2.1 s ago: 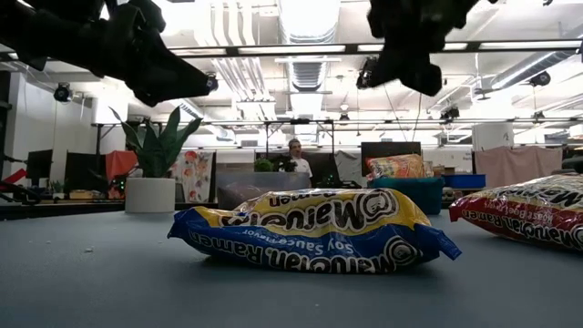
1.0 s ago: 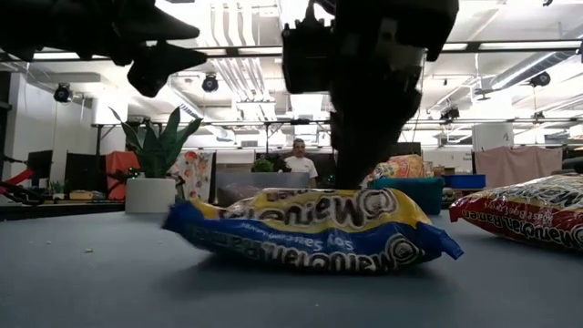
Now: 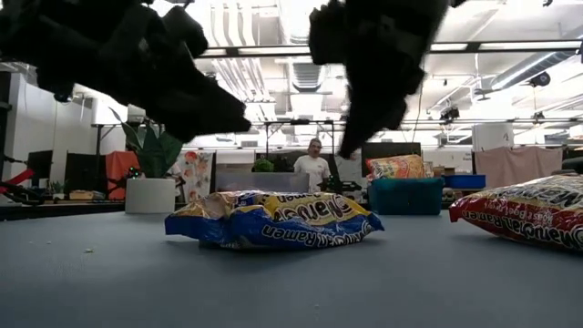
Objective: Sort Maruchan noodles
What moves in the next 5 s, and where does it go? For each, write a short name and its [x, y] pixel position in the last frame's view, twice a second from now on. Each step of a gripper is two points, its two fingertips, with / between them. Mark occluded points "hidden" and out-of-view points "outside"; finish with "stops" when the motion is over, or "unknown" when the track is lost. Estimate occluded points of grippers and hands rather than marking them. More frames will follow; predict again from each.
blue and yellow ramen packet: [273, 220] [273, 220] [271, 212] [274, 215] [274, 214] [270, 211] [269, 208] [267, 205] [264, 200] [261, 189] [263, 185]
robot's left gripper: [245, 120]/[239, 105] [227, 177]/[209, 170] [214, 223]/[196, 221] [216, 233]/[198, 231] [216, 233]/[198, 230] [218, 231]/[199, 228] [219, 230]/[201, 227] [221, 227]/[203, 225] [222, 206]/[202, 204] [217, 95]/[196, 73] [242, 140]/[227, 115]
robot's right gripper: [336, 154]/[336, 154] [406, 226]/[406, 226] [370, 200]/[375, 208] [347, 172]/[373, 210] [306, 168]/[340, 217] [266, 161]/[299, 214] [270, 171]/[292, 206] [269, 171]/[291, 204] [273, 175]/[284, 193] [283, 173]/[288, 176] [283, 171]/[288, 174]

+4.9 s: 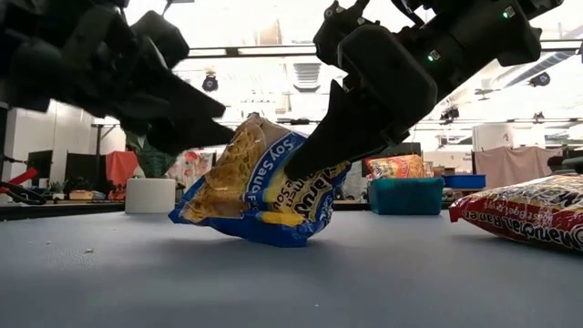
blue and yellow ramen packet: [263, 185] [263, 185] [262, 167] [257, 71] hidden hidden hidden hidden hidden hidden hidden
robot's left gripper: [234, 131]/[218, 105] [261, 159]/[249, 140] [257, 155]/[251, 146] [255, 75]/[248, 59] outside outside outside outside outside outside outside
robot's right gripper: [283, 171]/[288, 174] [284, 170]/[289, 173] [282, 156]/[291, 166] [333, 28]/[329, 59] outside/[336, 3] outside/[327, 19] [332, 3]/[326, 24] outside/[324, 20] stops

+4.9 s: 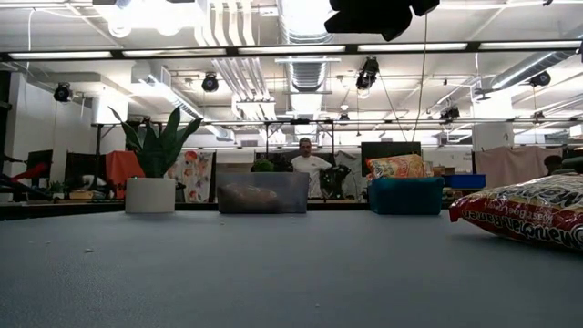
red roast beef ramen packet: [548, 213] [548, 213] [548, 213] [548, 213] [548, 213] [548, 213] [548, 213] [548, 213] [534, 213] [470, 213] [395, 212]
robot's left gripper: outside outside outside outside outside outside outside [107, 29]/[107, 29] [197, 52]/[197, 52] [203, 51]/[203, 51] [224, 58]/[224, 58]
robot's right gripper: outside/[324, 22] outside/[324, 22] outside/[325, 23] [329, 0]/[325, 24] [329, 0]/[325, 24] outside/[326, 26] [357, 66]/[355, 96] [416, 100]/[415, 136] [578, 176]/[577, 182] [367, 151]/[368, 153] [361, 120]/[361, 121]

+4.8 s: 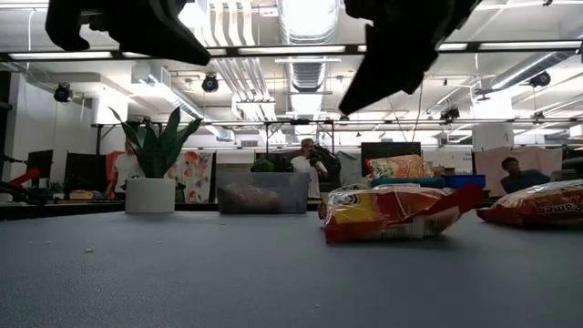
red roast beef ramen packet: [395, 212] [395, 212] [395, 212] [382, 211] [361, 210] [361, 210] [361, 210] [361, 209] [363, 209] [335, 207] [335, 207]
robot's left gripper: [206, 58]/[206, 58] [266, 89]/[266, 89] [328, 121]/[328, 121] [336, 182]/[336, 182] [298, 183]/[298, 183] [246, 119]/[246, 119] [311, 112]/[311, 112] [331, 182]/[331, 182] [338, 202]/[338, 202] [276, 181]/[276, 181] [255, 159]/[255, 159]
robot's right gripper: [337, 110]/[338, 111] [401, 136]/[401, 137] [455, 173]/[455, 174] [425, 153]/[425, 155] [418, 149]/[419, 151] [390, 143]/[395, 150] [389, 86]/[391, 98] [441, 107]/[444, 121] [434, 126]/[438, 137] [428, 129]/[431, 139] [426, 147]/[430, 155]

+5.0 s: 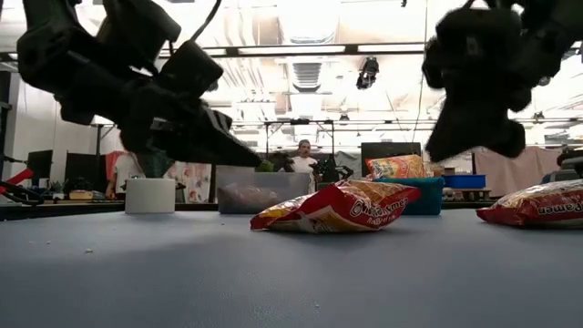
red roast beef ramen packet: [335, 207] [322, 206] [309, 206] [296, 207] [289, 209] [287, 208] [286, 205] [281, 182] [278, 141] [291, 115] [290, 155]
robot's left gripper: [255, 159]/[255, 159] [263, 149]/[263, 149] [254, 150]/[254, 150] [270, 190]/[270, 190] [258, 215]/[258, 215] [262, 215]/[262, 215] [264, 212]/[264, 212] [258, 146]/[258, 146] [208, 39]/[208, 39] [195, 5]/[195, 5] [188, 0]/[188, 0]
robot's right gripper: [426, 147]/[430, 155] [365, 224]/[367, 227] [328, 156]/[330, 159] [371, 154]/[375, 159] [348, 167]/[367, 192] [308, 178]/[327, 210] [299, 190]/[309, 206] [297, 166]/[302, 177] [273, 121]/[280, 128] [294, 102]/[302, 103] [292, 139]/[300, 139]

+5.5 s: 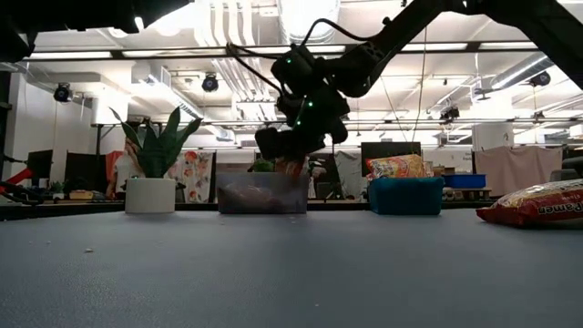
red ramen packet: [548, 204] [548, 204] [548, 204] [548, 204] [548, 204] [473, 204] [286, 204] [225, 204] stops
robot's left gripper: outside [187, 0]/[187, 0] [188, 2]/[188, 2] [190, 5]/[190, 5] [189, 2]/[189, 2] [190, 3]/[190, 3] [192, 6]/[192, 6] [207, 33]/[207, 33] [210, 119]/[210, 119] [178, 136]/[178, 136] [186, 145]/[188, 140]
robot's right gripper: [290, 158]/[298, 156] [287, 158]/[302, 155] [291, 116]/[303, 115] [331, 107]/[332, 107] [496, 141]/[496, 141] [573, 186]/[573, 186] [340, 133]/[340, 133] [297, 85]/[297, 85] [301, 147]/[301, 147] [293, 131]/[293, 131] [273, 159]/[273, 159]

